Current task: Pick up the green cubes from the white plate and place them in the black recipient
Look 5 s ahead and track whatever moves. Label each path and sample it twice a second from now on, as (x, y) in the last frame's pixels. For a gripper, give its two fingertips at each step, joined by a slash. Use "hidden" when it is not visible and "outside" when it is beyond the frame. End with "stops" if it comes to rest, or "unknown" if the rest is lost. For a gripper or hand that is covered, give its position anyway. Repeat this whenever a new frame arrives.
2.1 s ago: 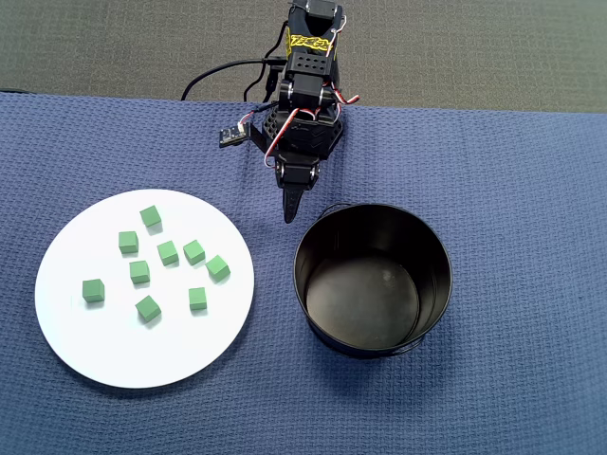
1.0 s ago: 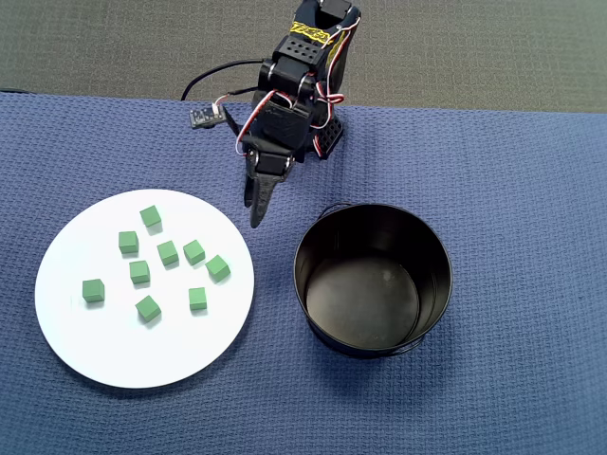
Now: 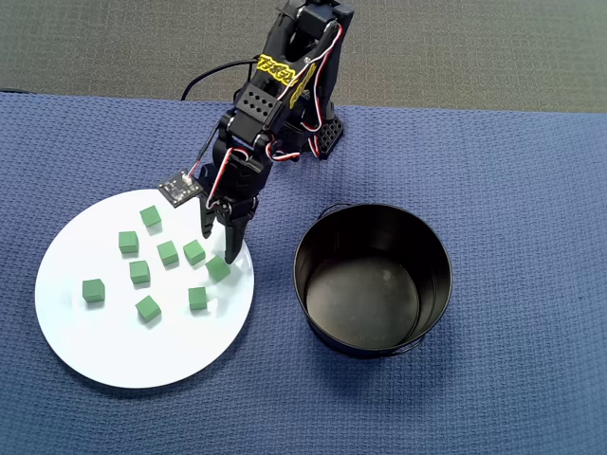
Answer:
green cube: (218, 268) (218, 268) (218, 268) (218, 268) (212, 264) (216, 220) (290, 212) (354, 270) (362, 315) stops
gripper: (206, 244)/(219, 258) (206, 255)/(219, 270) (203, 265)/(215, 279) (210, 267)/(219, 277) (210, 267)/(212, 270) (207, 213)/(208, 216) (309, 218)/(309, 220) (370, 262)/(371, 265) (332, 239)/(339, 254) (202, 244)/(200, 248) (186, 277)/(179, 294)

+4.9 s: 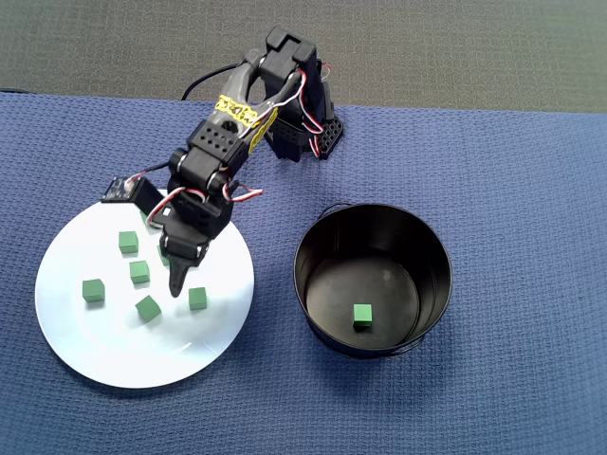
green cube: (197, 299) (197, 299) (197, 299) (197, 299) (198, 293) (200, 288) (201, 287) (201, 287) (243, 276) (294, 263) (346, 249)
gripper: (188, 272)/(181, 288) (191, 285)/(189, 303) (188, 282)/(192, 300) (185, 288)/(190, 305) (188, 287)/(191, 299) (187, 289)/(190, 302) (192, 287)/(197, 309) (201, 282)/(204, 294) (199, 279)/(200, 282) (232, 222)/(232, 225) (353, 253)/(354, 255)

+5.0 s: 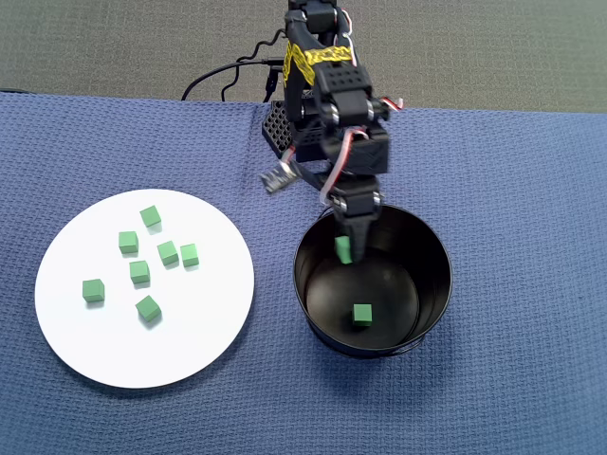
green cube: (362, 315) (364, 337) stops
green cube: (346, 249) (370, 280) stops
green cube: (190, 255) (190, 255) (190, 255) (190, 255) (190, 255) (190, 255) (189, 256) (189, 255) (191, 248) (195, 232) (226, 202)
gripper: (353, 253)/(354, 255) (359, 256)/(381, 284) (226, 243)/(226, 271) (193, 246)/(197, 275) (188, 237)/(196, 264) (187, 242)/(195, 268) (182, 248)/(188, 269) (178, 251)/(184, 267) (178, 251)/(179, 254) (179, 234)/(179, 237) (216, 197)/(216, 200)

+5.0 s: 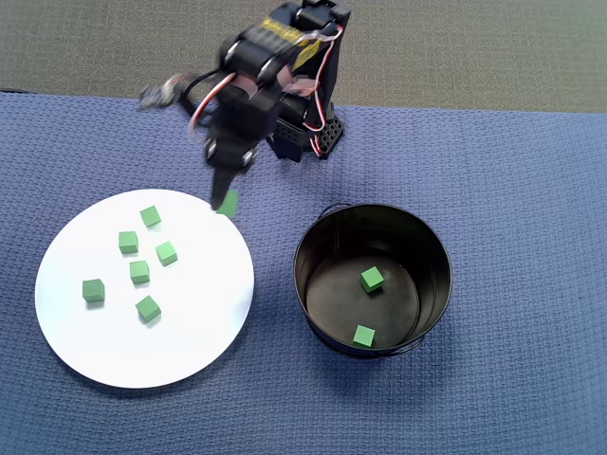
green cube: (372, 280) (372, 280) (380, 274) stops
green cube: (226, 202) (338, 244) (322, 316) stops
gripper: (216, 197)/(216, 200) (328, 244)/(329, 247) (347, 252)/(362, 274) (209, 235)/(213, 257) (183, 236)/(197, 257) (177, 242)/(188, 261) (162, 247)/(171, 267) (156, 248)/(164, 264) (156, 247)/(158, 250) (159, 237)/(160, 239) (197, 213)/(196, 215)

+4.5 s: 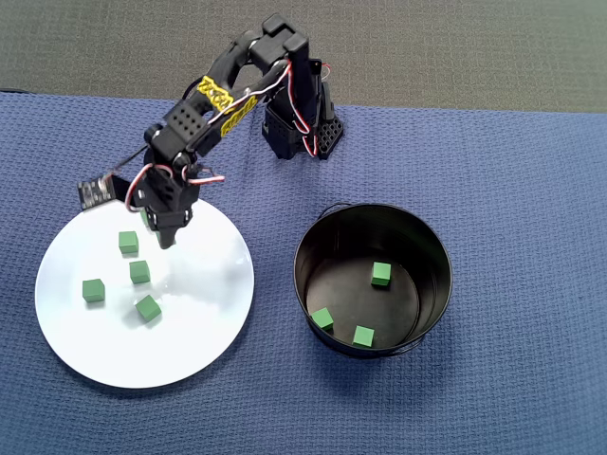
gripper: (159, 237)/(160, 239) (197, 213)/(196, 215) (340, 246)/(342, 249) (340, 238)/(361, 265) (199, 223)/(199, 230) (167, 228)/(166, 243) (141, 231)/(140, 247) (132, 237)/(132, 257) (133, 236)/(132, 256) (143, 228)/(144, 248) (137, 229)/(140, 247)

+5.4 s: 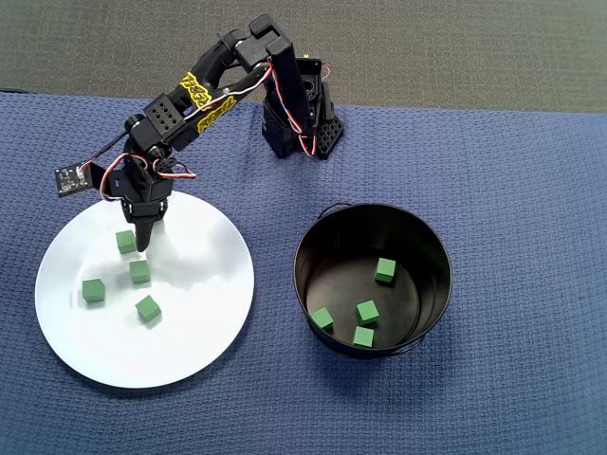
green cube: (367, 313) (367, 313) (367, 313) (367, 313) (367, 313) (367, 313) (371, 312) (376, 311) stops
green cube: (126, 242) (126, 242) (126, 242) (127, 236) (152, 223) (212, 201) (263, 234) (311, 281) (350, 318) stops
gripper: (134, 227)/(137, 243) (132, 234)/(135, 248) (122, 234)/(124, 247) (118, 233)/(119, 236) (123, 222)/(123, 225) (191, 194)/(190, 196) (329, 239)/(330, 240) (352, 256)/(362, 272) (183, 236)/(174, 251) (126, 252)/(118, 259) (143, 259)/(135, 276)

